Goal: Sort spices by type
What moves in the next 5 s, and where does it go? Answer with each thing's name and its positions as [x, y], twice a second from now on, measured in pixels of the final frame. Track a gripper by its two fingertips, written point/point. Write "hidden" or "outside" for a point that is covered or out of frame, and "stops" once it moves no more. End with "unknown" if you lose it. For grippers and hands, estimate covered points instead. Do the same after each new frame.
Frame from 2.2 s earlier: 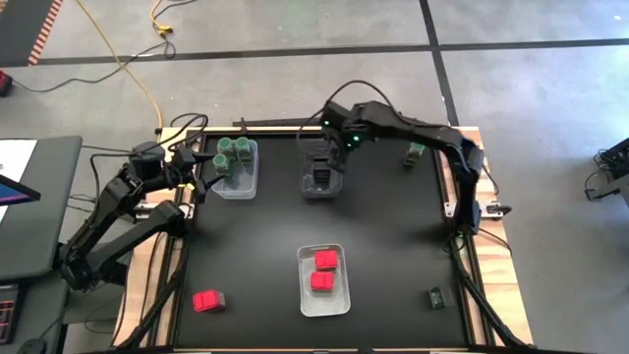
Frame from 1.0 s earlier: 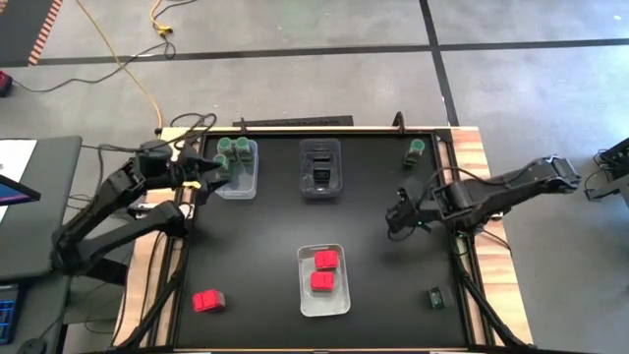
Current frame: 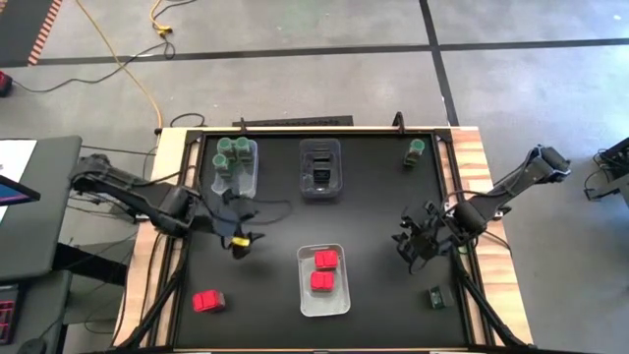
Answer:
red-lidded spice container: [208, 301] [208, 301] [208, 301] hidden hidden [214, 301] [232, 294] [252, 288] [281, 285] [310, 283] hidden
robot's left gripper: [261, 214]/[265, 235] [230, 247]/[233, 270] [211, 284]/[210, 308] [204, 289]/[204, 313] [201, 294]/[203, 316] [203, 295]/[205, 312] [206, 294]/[208, 310] [246, 277]/[248, 294] [295, 276]/[294, 295] [305, 281]/[303, 299] [309, 280]/[309, 297]

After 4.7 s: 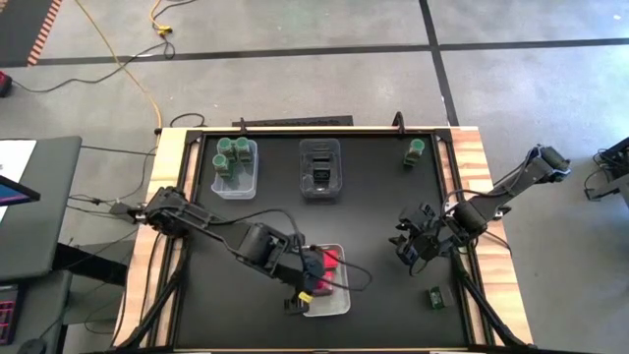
red-lidded spice container: [321, 282] hidden hidden hidden hidden hidden [322, 297] stops
robot's left gripper: [309, 276]/[309, 293] [311, 285]/[311, 303] [314, 293]/[314, 309] [320, 289]/[319, 306] [322, 288]/[323, 305] [321, 288]/[322, 308] [331, 282]/[332, 303] [334, 270]/[328, 290] [334, 254]/[327, 272] [297, 197]/[296, 215] [242, 157]/[249, 174]
robot's right gripper: [389, 242]/[397, 230] [389, 242]/[397, 230] [389, 242]/[397, 230] [389, 242]/[397, 230] [389, 242]/[397, 230] [389, 242]/[397, 230] [390, 242]/[397, 230] [389, 241]/[397, 230] [386, 235]/[396, 225] [375, 210]/[386, 202] [367, 149]/[380, 144]

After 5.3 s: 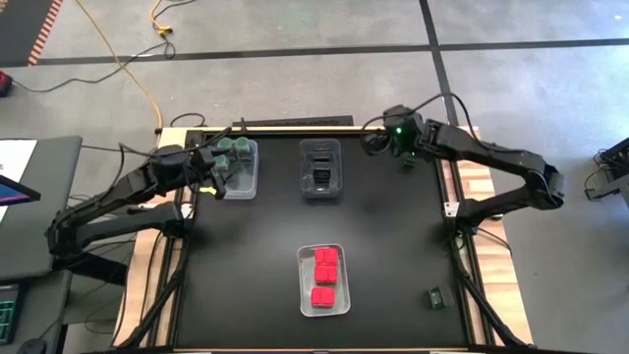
robot's right gripper: [368, 131]/[382, 125] [373, 128]/[387, 121] [379, 133]/[393, 126] [378, 136]/[397, 126] [378, 121]/[397, 112] [385, 104]/[405, 95] [388, 118]/[402, 103] [397, 134]/[408, 119] [404, 143]/[413, 129] [400, 139]/[411, 127] [395, 136]/[410, 122]

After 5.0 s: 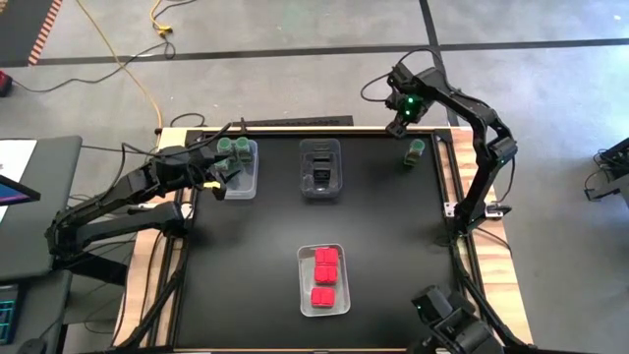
green-capped spice bottle: [414, 152] [414, 152] [414, 152] [414, 152] [414, 152] [414, 152] [414, 152] [414, 152] [409, 150] [371, 154] [340, 179]
robot's right gripper: [395, 136]/[410, 122] [396, 137]/[411, 124] [399, 146]/[412, 132] [406, 149]/[419, 133] [408, 155]/[418, 138] [412, 158]/[421, 141] [413, 162]/[421, 145] [414, 159]/[418, 149] [414, 161]/[419, 150] [373, 157]/[379, 145] [307, 182]/[312, 169]

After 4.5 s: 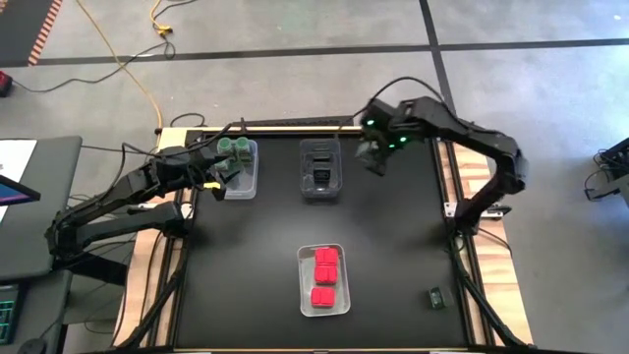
green-capped spice bottle: [371, 154] [340, 179] [310, 204] [312, 209] stops
robot's left gripper: [231, 157]/[240, 171] [231, 157]/[240, 171] [230, 159]/[239, 173] [230, 159]/[239, 173] [230, 159]/[239, 173] [231, 160]/[240, 174] [259, 166]/[267, 180] [294, 178]/[299, 196] [321, 198]/[325, 215] [317, 199]/[322, 216] [317, 203]/[321, 219]
robot's right gripper: [373, 157]/[379, 145] [307, 182]/[312, 169] [311, 209]/[315, 197] [314, 218]/[320, 201] [313, 217]/[319, 198] [331, 206]/[337, 185] [374, 212]/[386, 198] [390, 212]/[400, 199] stops

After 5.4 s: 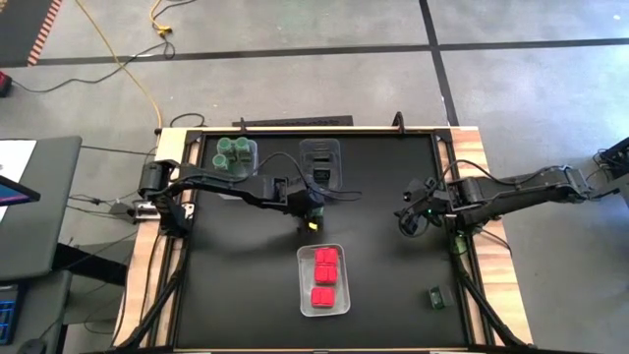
green-capped spice bottle: [316, 212] [316, 212] [309, 209] [279, 192] [250, 175] [238, 166] [239, 166] [239, 171] stops
robot's left gripper: [317, 204]/[320, 221] [319, 207]/[320, 221] [319, 205]/[320, 217] [294, 188]/[293, 200] [252, 166]/[253, 179] [241, 158]/[241, 170] [245, 160]/[244, 171] [244, 164]/[243, 175] [245, 162]/[245, 173] stops
robot's right gripper: [394, 215]/[404, 201] [394, 215]/[404, 201] [393, 216]/[403, 202] [390, 216]/[400, 203] [383, 214]/[392, 202] [377, 210]/[387, 198] stops

